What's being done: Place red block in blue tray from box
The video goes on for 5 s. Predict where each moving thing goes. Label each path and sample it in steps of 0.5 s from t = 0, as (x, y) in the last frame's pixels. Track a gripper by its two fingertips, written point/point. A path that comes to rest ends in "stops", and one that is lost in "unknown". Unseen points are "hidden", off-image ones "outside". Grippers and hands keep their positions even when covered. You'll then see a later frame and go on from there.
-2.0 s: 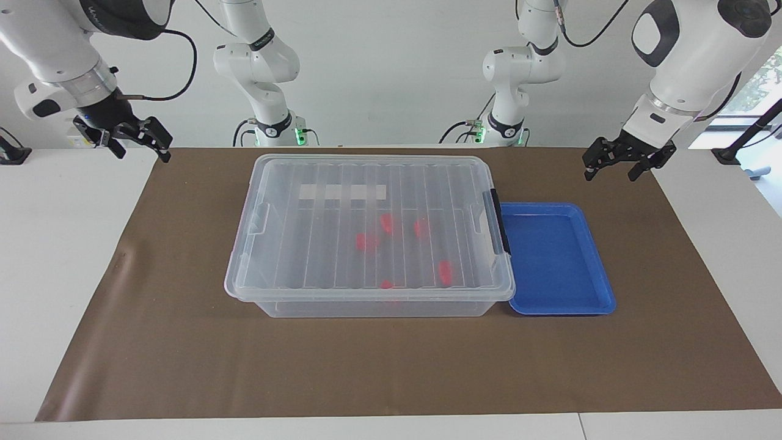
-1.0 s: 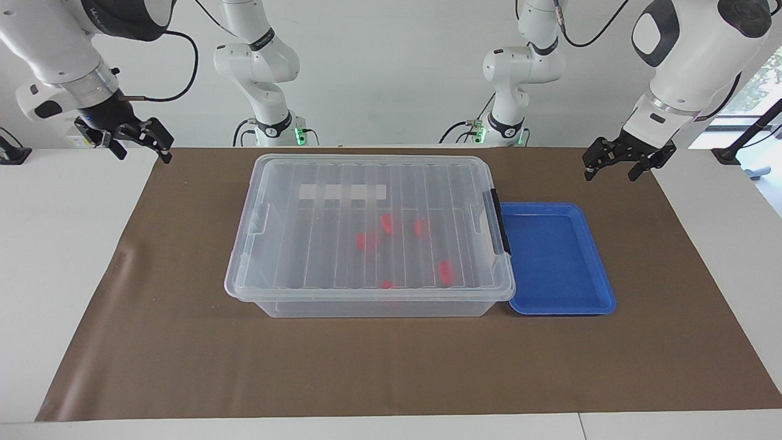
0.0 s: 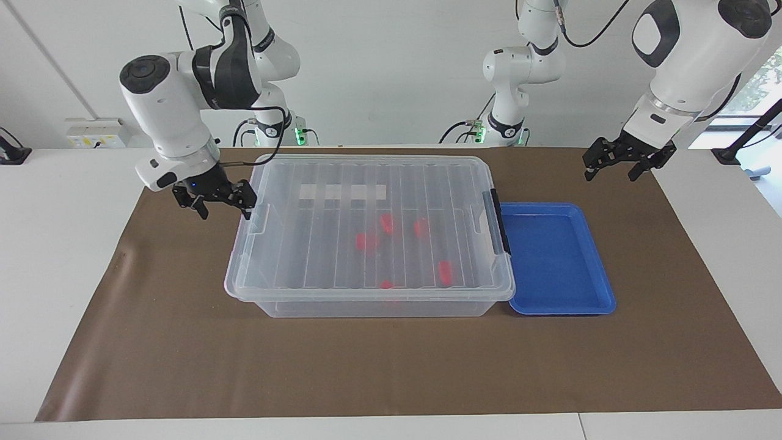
clear plastic box lid: (371, 221) (370, 221) (363, 221) (352, 221) (343, 221) (326, 220) (311, 220) (299, 220) (287, 219) (281, 219) (277, 219)
robot's left gripper: (591, 177)/(632, 177) (591, 177)/(632, 177) (591, 176)/(632, 176) (592, 177)/(632, 177) (592, 177)/(633, 177) (591, 178)/(632, 178) (590, 179)/(630, 179) (588, 179)/(629, 180) (577, 179)/(618, 181) (526, 181)/(568, 185) (474, 189)/(514, 193)
robot's right gripper: (208, 217)/(247, 218) (214, 225)/(252, 226) (203, 225)/(240, 227) (191, 225)/(229, 228) (184, 226)/(222, 228) (167, 226)/(205, 227) (148, 225)/(187, 225) (140, 224)/(179, 223) (130, 222)/(169, 221) (122, 221)/(162, 219) (120, 220)/(159, 218)

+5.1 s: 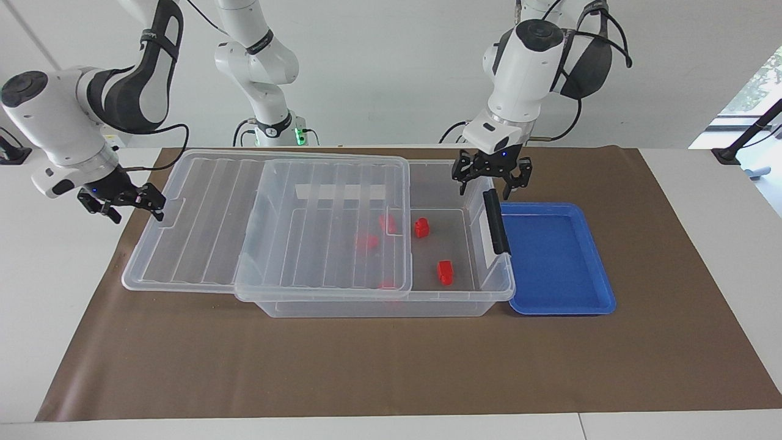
red block: (445, 273) (445, 273) (445, 273) (445, 273) (445, 273) (445, 271) (451, 257) (474, 220) (522, 208) (558, 230) (558, 251)
robot's left gripper: (464, 193)/(503, 197) (441, 223)/(478, 225) (431, 243)/(466, 245) (426, 259)/(459, 260) (427, 265)/(460, 266) (435, 268)/(452, 268) (443, 254)/(456, 255) (458, 214)/(471, 215) (516, 202)/(529, 202) (544, 226)/(557, 227) (552, 248)/(564, 248)
robot's right gripper: (120, 220)/(159, 218) (116, 219)/(155, 217) (113, 218)/(154, 215) (117, 212)/(159, 208) (138, 174)/(181, 173) (147, 155)/(189, 156) (149, 157)/(191, 157) (146, 161)/(188, 161) (141, 157)/(183, 158) stops

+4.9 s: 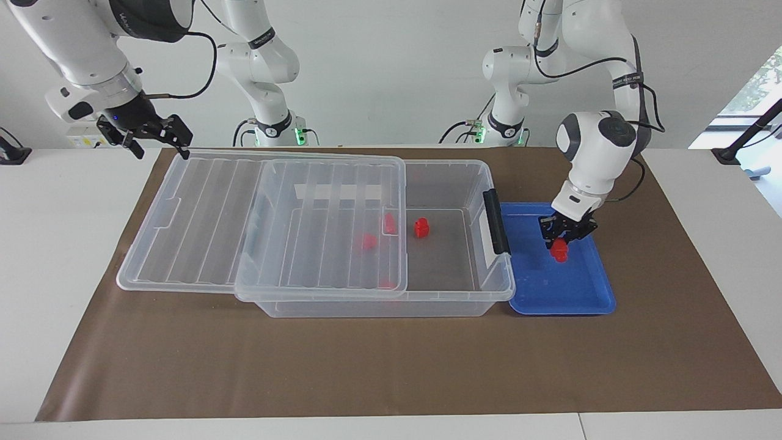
clear plastic box lid: (271, 219) (271, 219) (271, 219) (271, 219) (271, 219) (271, 219) (278, 219) (291, 220) (307, 220) (324, 221) (338, 221)
robot's left gripper: (550, 246)/(562, 246) (548, 255)/(559, 255) (540, 255)/(565, 256) (551, 231)/(587, 232) (579, 195)/(619, 195) (607, 170)/(649, 168) (608, 170)/(649, 168) (602, 169)/(642, 168) stops
robot's right gripper: (143, 156)/(186, 156) (137, 155)/(179, 156) (113, 161)/(137, 161) (121, 189)/(122, 189) (135, 206)/(136, 206) (146, 210)/(146, 210) (155, 212)/(156, 212) (166, 214)/(167, 214) (180, 216)/(181, 216) (196, 218)/(196, 218) (208, 219)/(209, 219)

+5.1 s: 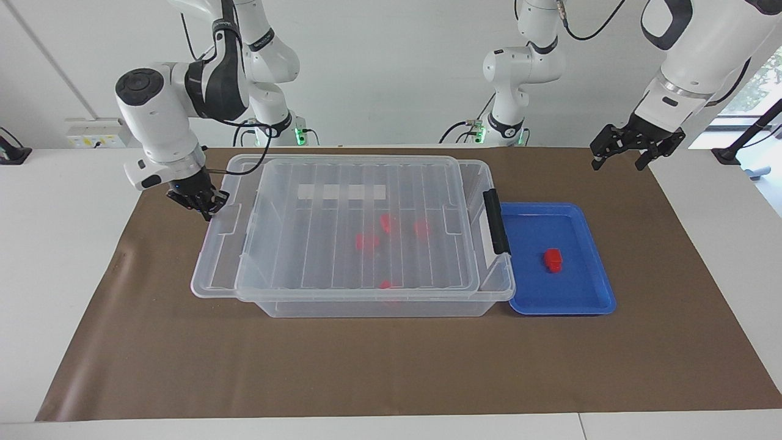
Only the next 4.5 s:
clear plastic box lid: (340, 221) (351, 221) (357, 221) (367, 221) (376, 222) stops
robot's right gripper: (210, 219)/(211, 219) (221, 219)/(221, 219) (226, 219)/(226, 219) (235, 218)/(235, 218) (243, 218)/(244, 218) (241, 212)/(241, 212) (201, 178)/(204, 178) (151, 148)/(183, 152) (138, 149)/(180, 154) (147, 151)/(190, 154)

